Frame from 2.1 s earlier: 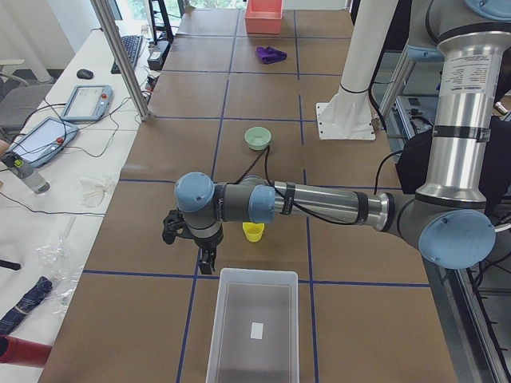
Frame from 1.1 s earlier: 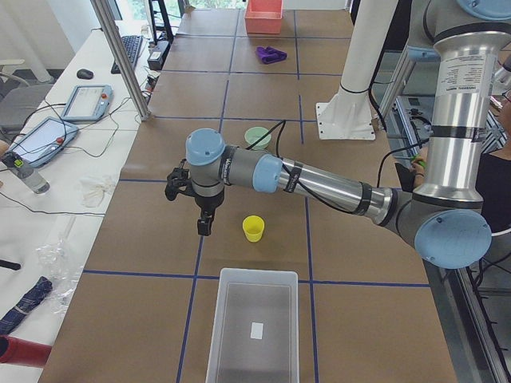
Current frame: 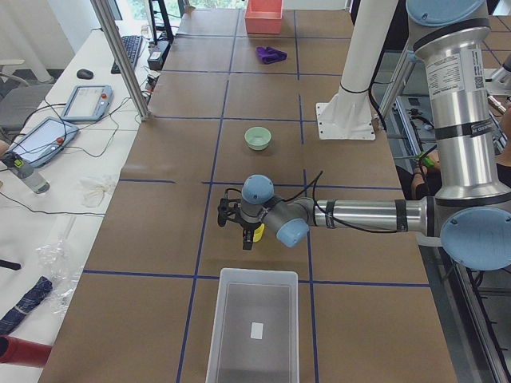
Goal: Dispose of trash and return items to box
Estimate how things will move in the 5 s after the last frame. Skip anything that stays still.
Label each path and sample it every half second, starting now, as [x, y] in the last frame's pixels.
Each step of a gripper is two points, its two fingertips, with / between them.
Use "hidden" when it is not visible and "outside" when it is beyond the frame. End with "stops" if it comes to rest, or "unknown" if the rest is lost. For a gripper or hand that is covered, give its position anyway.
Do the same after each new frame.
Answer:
yellow cup: [253, 229] [253, 229] [253, 228] [253, 224] [250, 218] [246, 211] [235, 211] [218, 220] [202, 231] [196, 241] [200, 251]
robot's left gripper: [246, 245]/[248, 222] [251, 245]/[253, 223] [253, 245]/[255, 227] [253, 235]/[253, 234] [252, 225]/[252, 225] [246, 216]/[246, 215] [235, 219]/[235, 218] [200, 230]/[200, 230] [187, 245]/[187, 244] stops
robot's right gripper: [244, 2]/outside [244, 3]/outside [244, 3]/outside [243, 5]/[244, 0] [245, 11]/[245, 6] [248, 14]/[248, 9] [255, 19]/[256, 14] [261, 39]/[262, 33] [268, 55]/[268, 48] [273, 61]/[273, 54] [273, 62]/[273, 54]

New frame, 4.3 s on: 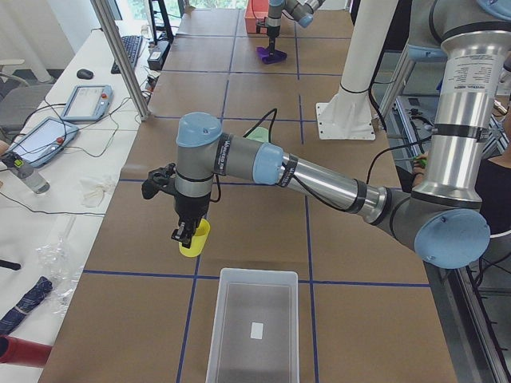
yellow cup: [194, 237] [198, 247] [202, 256] [206, 266] [222, 285] [236, 290] [244, 290] [248, 291] [251, 294] stops
purple cloth: [271, 54] [270, 54] [270, 54] [270, 54] [264, 49] [257, 39] [253, 27] [251, 19] [248, 14] stops
robot's left gripper: [187, 247]/[187, 246] [188, 248]/[188, 247] [189, 251]/[189, 251] [199, 276]/[199, 275] [217, 295]/[218, 294] [232, 302]/[232, 301] [240, 302]/[240, 301] [245, 300]/[245, 299] [248, 303]/[249, 302] [243, 308]/[248, 293] [226, 302]/[236, 274]
robot's right gripper: [271, 59]/[271, 52] [273, 62]/[273, 54] [272, 61]/[272, 56] [267, 53]/[267, 52] [263, 40]/[263, 40] [258, 23]/[258, 23] [254, 8]/[254, 8] outside outside stops

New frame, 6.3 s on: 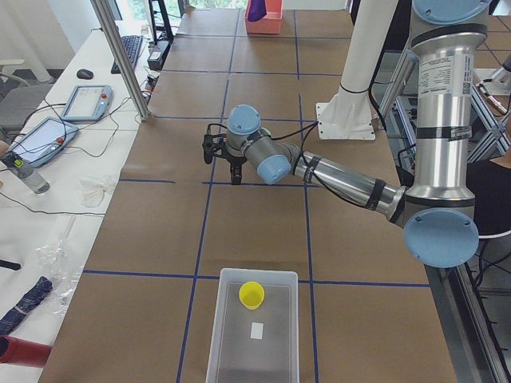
light green bowl: hidden hidden hidden hidden hidden [258, 138] [258, 138] [257, 138] [246, 134] [235, 131] [227, 160]
purple cloth: [256, 4] [263, 4] [270, 5] [271, 7] [271, 10] stops
robot's left gripper: [234, 182]/[233, 158] [245, 168]/[242, 147] [245, 161]/[242, 141] [245, 155]/[242, 136] [249, 149]/[247, 133] [255, 151]/[253, 136] [260, 156]/[257, 143] [259, 150]/[259, 149] [255, 139]/[255, 139] [237, 137]/[237, 136] [223, 153]/[223, 153]
robot's right gripper: outside outside outside outside outside outside outside [264, 3]/outside [262, 8]/[262, 3] [257, 10]/[257, 4] [255, 9]/[256, 5]

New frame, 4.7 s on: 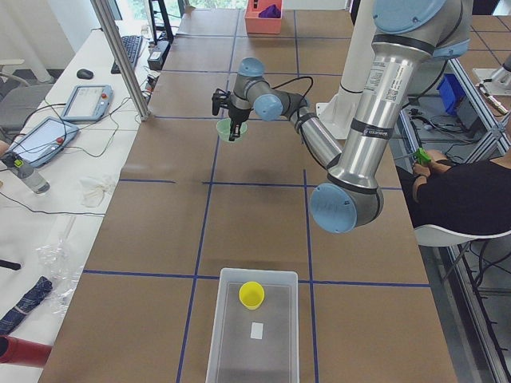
light green bowl: [232, 129] [224, 178] [217, 227] [215, 273] [227, 312] [240, 351] [242, 361] stops
robot's left gripper: [231, 141]/[231, 141] [217, 163]/[217, 162] [204, 216]/[204, 215] [207, 296]/[207, 295] [227, 347]/[227, 346] [227, 362]/[235, 344] [211, 345]/[227, 315] [209, 300]/[218, 270] [215, 283]/[221, 254] stops

